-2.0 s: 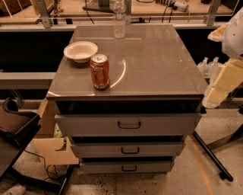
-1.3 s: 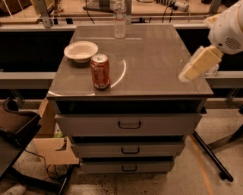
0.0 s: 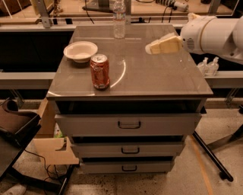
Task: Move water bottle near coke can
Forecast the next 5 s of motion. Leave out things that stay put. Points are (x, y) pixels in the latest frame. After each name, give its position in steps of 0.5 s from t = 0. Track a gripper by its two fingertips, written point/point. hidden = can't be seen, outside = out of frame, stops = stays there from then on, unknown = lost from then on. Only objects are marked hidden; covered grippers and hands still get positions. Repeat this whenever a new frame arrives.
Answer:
white robot gripper with yellow fingers: (147, 50)/(148, 47) (144, 46)/(145, 42) (141, 41)/(143, 38) (138, 36)/(140, 33) (134, 31)/(136, 28) (129, 28)/(130, 26) (120, 27)/(124, 22) (113, 23)/(120, 16) (110, 22)/(118, 15) (108, 23)/(117, 15) (107, 24)/(117, 15)

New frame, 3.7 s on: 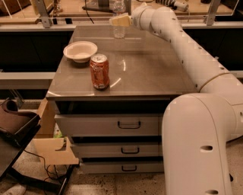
clear plastic water bottle: (120, 18) (120, 18) (120, 18) (120, 18) (120, 18) (120, 18) (120, 18) (120, 18) (114, 19) stops
white robot gripper with yellow fingers: (110, 22)/(118, 14) (109, 22)/(118, 15) (108, 23)/(117, 15) (106, 24)/(116, 15) (105, 24)/(115, 15) (103, 24)/(114, 15) (101, 24)/(113, 16) (102, 23)/(113, 16) (107, 19)/(115, 16) stops

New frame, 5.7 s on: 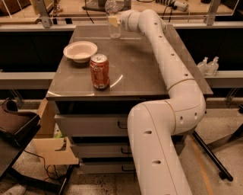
clear plastic water bottle: (113, 18) (119, 12) (126, 5) hidden hidden (161, 1) (157, 22) (151, 40) (146, 47) (140, 48) (138, 52)
white robot gripper with yellow fingers: (108, 18)/(115, 14) (113, 12)/(120, 8) (120, 5)/(127, 2) outside outside (154, 0)/(163, 0) (150, 19)/(160, 15) (144, 40)/(155, 35) (138, 47)/(150, 42) (133, 48)/(145, 43) (131, 54)/(143, 48)

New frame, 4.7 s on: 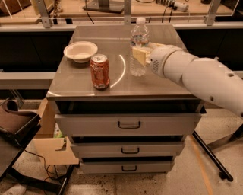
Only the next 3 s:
clear plastic water bottle: (139, 48) (137, 54) (136, 57) (135, 58) (134, 59) (134, 60) (131, 60)
white robot gripper with yellow fingers: (132, 50)/(144, 44) (130, 56)/(142, 50) (129, 59)/(141, 53) (128, 61)/(140, 55) (128, 62)/(140, 56) (126, 64)/(140, 57) (123, 67)/(139, 60)

